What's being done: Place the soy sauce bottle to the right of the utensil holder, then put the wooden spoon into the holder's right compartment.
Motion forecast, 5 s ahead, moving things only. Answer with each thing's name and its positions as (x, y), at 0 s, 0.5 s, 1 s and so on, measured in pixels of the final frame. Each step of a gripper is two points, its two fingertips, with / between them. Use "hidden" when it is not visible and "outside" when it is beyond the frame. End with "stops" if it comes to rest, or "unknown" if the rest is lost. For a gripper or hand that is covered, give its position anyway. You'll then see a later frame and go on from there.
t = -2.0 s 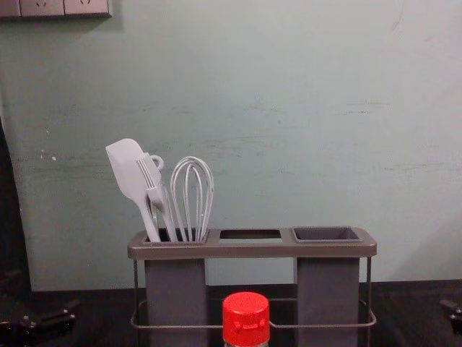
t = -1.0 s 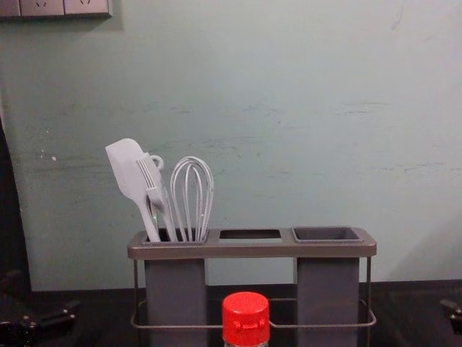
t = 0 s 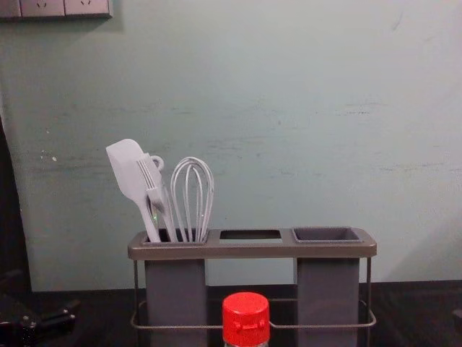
soy sauce bottle with red cap: (246, 329) (246, 329) (246, 329) (246, 329) (246, 329) (246, 329) (253, 325) (307, 309) (427, 295) (445, 273) (424, 279)
right gripper: (455, 318)/(461, 291) (357, 346)/(411, 346) (334, 346)/(396, 308) (269, 344)/(338, 301) (204, 341)/(280, 295) (206, 331)/(263, 295) (219, 309)/(255, 285) (272, 253)/(308, 232) (397, 229)/(427, 213) (425, 193)/(451, 183) (402, 204)/(426, 196)

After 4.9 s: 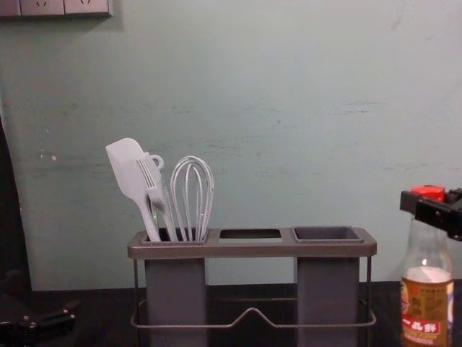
soy sauce bottle with red cap: (427, 277) (412, 288) (409, 293) (406, 298) stops
right gripper: (404, 201)/(429, 192) (391, 218)/(414, 211) (385, 222)/(413, 213) (380, 225)/(412, 215) (370, 270)/(405, 263) (361, 316)/(398, 310) outside outside outside outside outside

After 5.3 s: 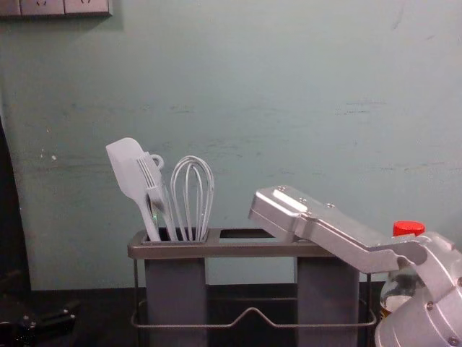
wooden spoon: hidden hidden hidden hidden (329, 305) (403, 209) (423, 141) (413, 135) (393, 132) (354, 115) (323, 106)
right gripper: outside outside outside outside (282, 290)/(310, 284) (322, 152)/(352, 139) (347, 70)/(377, 58) (340, 65)/(370, 53) (323, 64)/(352, 52) (292, 55)/(319, 43) (272, 50)/(300, 39)

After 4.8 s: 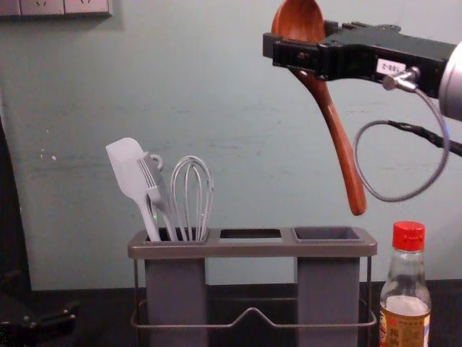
wooden spoon: (323, 99) (323, 116) (325, 152) (329, 200) (323, 218) (317, 235) (313, 249) stops
right gripper: (267, 46)/(295, 34) (279, 57)/(309, 47) (287, 91)/(319, 81) (292, 140)/(326, 129) (307, 112)/(350, 105) (321, 85)/(374, 80) (349, 71)/(403, 68) (435, 114)/(452, 111) (439, 211)/(461, 202) (424, 255)/(461, 241) (420, 272)/(461, 254)

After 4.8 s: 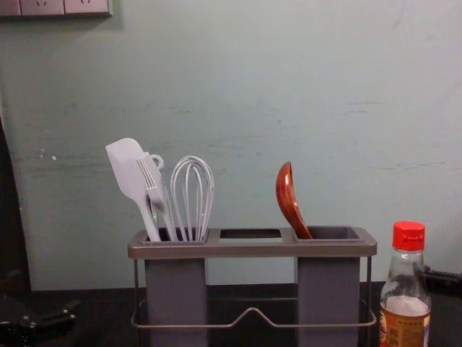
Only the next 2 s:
right gripper: (416, 273)/(461, 254) (427, 270)/(461, 253) stops

